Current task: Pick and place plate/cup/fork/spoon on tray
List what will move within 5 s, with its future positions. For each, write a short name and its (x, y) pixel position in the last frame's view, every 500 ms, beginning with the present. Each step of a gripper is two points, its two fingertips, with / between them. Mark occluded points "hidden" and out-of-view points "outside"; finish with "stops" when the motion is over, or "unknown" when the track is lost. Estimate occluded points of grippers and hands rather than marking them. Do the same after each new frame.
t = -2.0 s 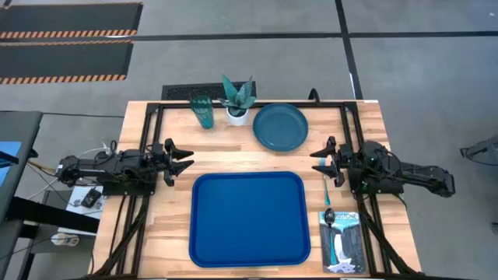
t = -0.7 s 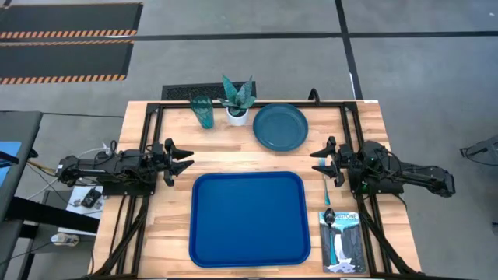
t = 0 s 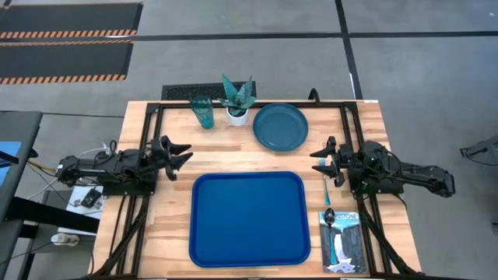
robot's left gripper: (191, 147)/(193, 153) (190, 144)/(191, 147) (186, 138)/(187, 139) (185, 137)/(185, 136) (174, 126)/(172, 125) (175, 113)/(177, 112) (186, 125)/(197, 127) (185, 127)/(197, 130) (185, 127)/(198, 129) (185, 118)/(198, 120) (188, 111)/(200, 113)
robot's right gripper: (312, 168)/(310, 155) (312, 167)/(310, 155) (312, 155)/(310, 151) (312, 147)/(311, 145) (334, 119)/(335, 114) (313, 113)/(323, 110) (307, 126)/(318, 124) (308, 136)/(317, 138) (303, 134)/(313, 137) (295, 147)/(305, 147) (293, 149)/(303, 148)

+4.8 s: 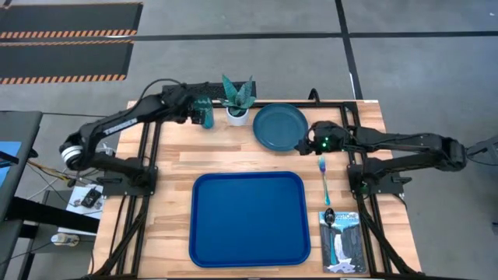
teal translucent cup: (203, 112) (204, 112) (204, 111) (204, 111) (204, 117) (206, 112) (217, 120) (213, 150) (210, 178) (212, 185) (212, 186)
robot's left gripper: (184, 115)/(197, 116) (185, 100)/(199, 100) (189, 104)/(202, 105) (189, 108)/(198, 109) (196, 113)/(197, 113) (199, 112)/(199, 112) (208, 116)/(208, 116) (206, 144)/(206, 144) (207, 176)/(207, 176) (207, 183)/(207, 183) (209, 171)/(215, 178)
robot's right gripper: (294, 148)/(303, 147) (293, 150)/(302, 149) (293, 149)/(303, 148) (293, 149)/(303, 148) (293, 149)/(303, 148) (282, 144)/(288, 140) (268, 135)/(276, 126) (252, 139)/(260, 128) (269, 147)/(277, 137) (272, 156)/(279, 145) (271, 156)/(279, 145)

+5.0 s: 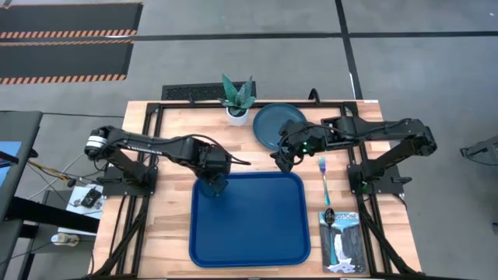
teal translucent cup: (212, 186) (212, 187) (212, 187) (212, 187) (213, 187) (218, 184) (213, 182) (214, 175) (212, 177) (210, 179) (207, 181)
robot's left gripper: (209, 171)/(215, 178) (197, 152)/(207, 162) (184, 138)/(196, 145) (183, 137)/(195, 145) (184, 135)/(194, 144) (183, 134)/(194, 143) stops
robot's right gripper: (271, 156)/(279, 145) (249, 165)/(255, 154) (226, 184)/(230, 172) (217, 178)/(224, 167) (216, 180)/(224, 171) (219, 175)/(221, 172) (217, 170)/(218, 169) (219, 165)/(220, 164) (218, 167)/(219, 166) (215, 167)/(218, 163) (211, 169)/(214, 164)

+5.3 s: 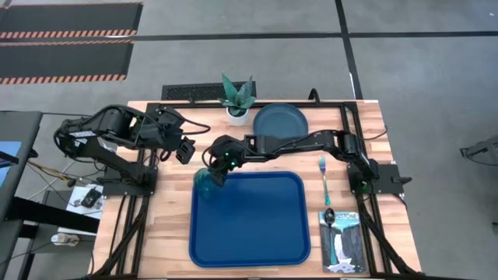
round teal plate: (280, 127) (280, 127) (280, 127) (280, 127) (280, 127) (280, 127) (280, 128) (273, 129) (282, 140) (277, 194) (254, 220)
robot's left gripper: (183, 131)/(194, 141) (183, 132)/(193, 142) (162, 135)/(173, 140) (172, 127)/(182, 131) (183, 126)/(194, 129) (186, 126)/(198, 130) (185, 126)/(197, 130) (184, 127)/(195, 132) stops
robot's right gripper: (208, 171)/(211, 166) (210, 168)/(213, 163) (261, 135)/(265, 129) (308, 131)/(318, 130) (303, 128)/(314, 130) (297, 137)/(307, 139) (299, 138)/(301, 139) (295, 130)/(295, 130) (307, 131)/(308, 131) (305, 186)/(305, 186) (282, 211)/(283, 211)

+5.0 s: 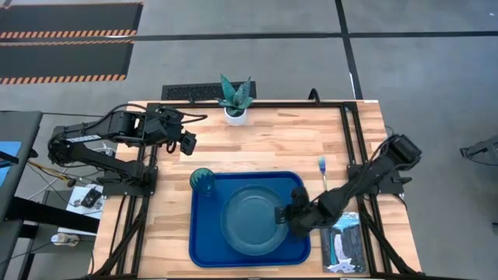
round teal plate: (254, 220) (240, 230) (227, 229) (228, 229) (229, 230) (229, 230) (229, 230) stops
robot's right gripper: (282, 211)/(283, 211) (267, 218)/(267, 218) (254, 215)/(255, 215) (254, 214)/(254, 214) (253, 215)/(255, 214) (251, 212)/(256, 210) (249, 204)/(257, 201) (270, 222)/(271, 222) (265, 226)/(266, 226) (258, 222)/(259, 222) (255, 213)/(256, 213)

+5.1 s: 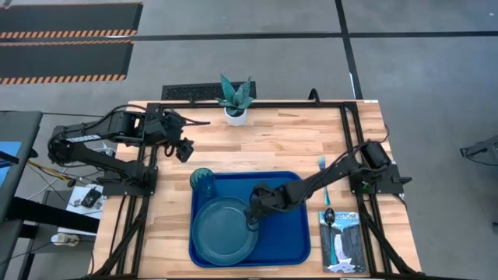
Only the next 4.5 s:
robot's left gripper: (183, 132)/(193, 142) (172, 154)/(181, 164) (171, 160)/(179, 170) (171, 157)/(179, 168) (171, 155)/(180, 166) (172, 154)/(180, 164) (172, 151)/(181, 161) (171, 144)/(182, 152) (170, 140)/(182, 146) (170, 139)/(181, 145)
robot's right gripper: (255, 211)/(256, 211) (265, 223)/(265, 222) (264, 235)/(264, 235) (258, 226)/(258, 226) (254, 215)/(254, 215) (281, 208)/(285, 206) (316, 213)/(327, 206) (338, 209)/(343, 199) (334, 209)/(337, 199) (328, 212)/(330, 201)

